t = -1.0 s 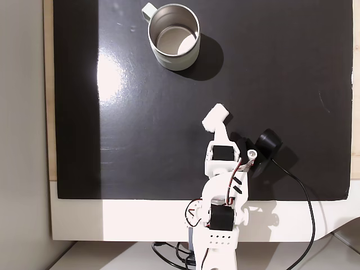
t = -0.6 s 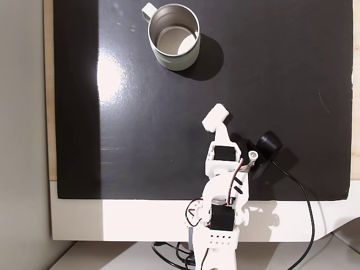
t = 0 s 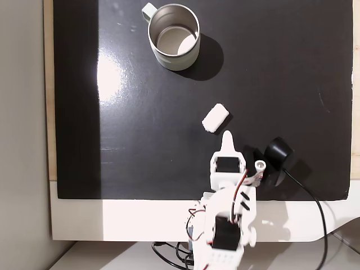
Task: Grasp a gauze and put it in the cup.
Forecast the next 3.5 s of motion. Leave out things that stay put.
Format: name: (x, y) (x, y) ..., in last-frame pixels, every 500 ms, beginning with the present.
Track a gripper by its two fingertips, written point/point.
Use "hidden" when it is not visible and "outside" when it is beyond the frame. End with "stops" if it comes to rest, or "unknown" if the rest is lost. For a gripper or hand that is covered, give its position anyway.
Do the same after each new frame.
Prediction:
gripper: (231, 132)/(231, 132) (232, 130)/(226, 122) (235, 136)/(216, 118) (221, 130)/(204, 114) (215, 128)/(212, 125) (208, 123)/(204, 119) (192, 89)/(188, 85) (169, 48)/(165, 43)

